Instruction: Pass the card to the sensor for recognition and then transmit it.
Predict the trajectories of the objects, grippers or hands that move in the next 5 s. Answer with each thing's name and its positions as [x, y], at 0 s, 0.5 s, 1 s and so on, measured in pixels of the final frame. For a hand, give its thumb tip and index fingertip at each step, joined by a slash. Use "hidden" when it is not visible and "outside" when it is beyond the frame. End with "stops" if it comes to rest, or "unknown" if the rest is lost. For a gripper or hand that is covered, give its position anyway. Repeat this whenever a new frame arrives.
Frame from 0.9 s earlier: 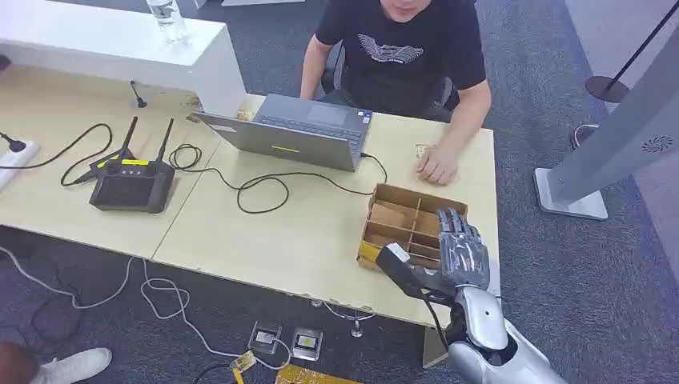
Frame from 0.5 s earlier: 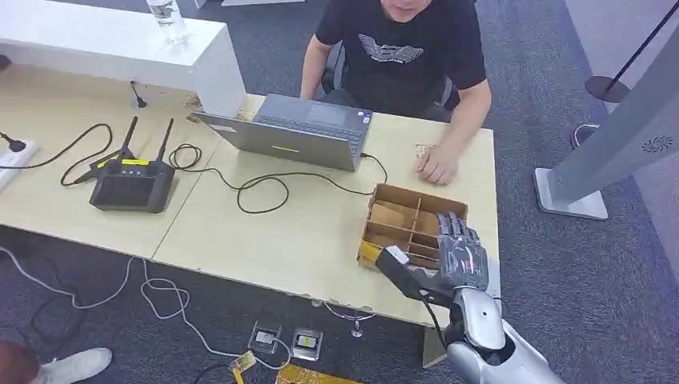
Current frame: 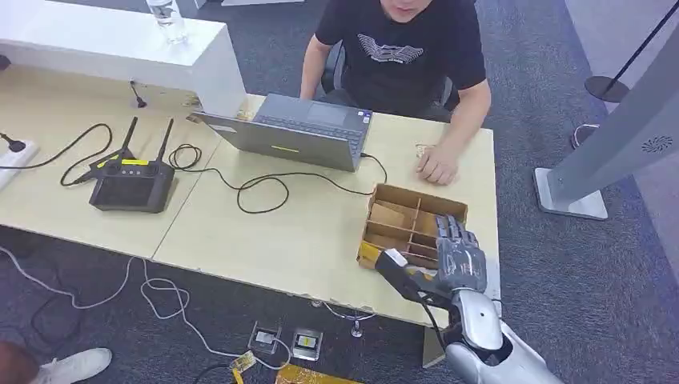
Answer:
robot hand: [417, 275]/[439, 217] [421, 273]/[436, 230] [425, 273]/[432, 244] [424, 273]/[428, 250] [426, 265]/[435, 225] [436, 237]/[458, 175] [436, 239]/[458, 176] [425, 264]/[448, 202] [416, 280]/[440, 219] stops
human hand: [417, 167]/[421, 176] [417, 167]/[421, 176] [416, 166]/[420, 176] [417, 166]/[420, 176] [416, 167]/[420, 176] [412, 171]/[416, 181] [404, 185]/[404, 199] [405, 174]/[411, 189] [416, 177]/[426, 190] [427, 186]/[437, 196] [426, 186]/[438, 196]

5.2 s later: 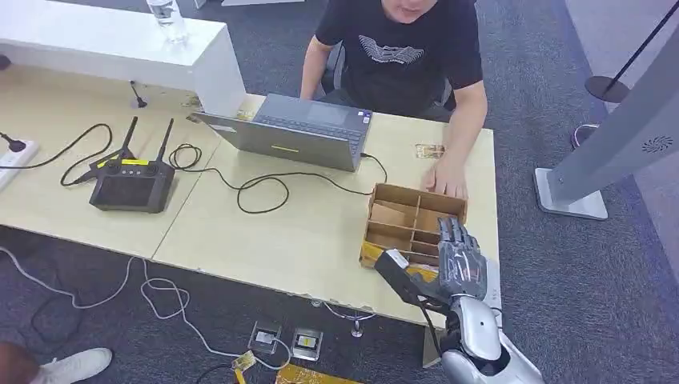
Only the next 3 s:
white card: [426, 268] [426, 268] [425, 267] [421, 254] [422, 247] [429, 225] [436, 212]
robot hand: [413, 275]/[440, 220] [410, 276]/[437, 220] [418, 268]/[428, 242] [420, 264]/[423, 249] [421, 259]/[426, 240] [426, 238]/[432, 213] [434, 223]/[440, 201]
human hand: [425, 186]/[437, 196] [425, 186]/[437, 196] [428, 187]/[437, 197] [428, 188]/[436, 200] [429, 187]/[437, 199] [428, 187]/[436, 199] [428, 151]/[432, 168]

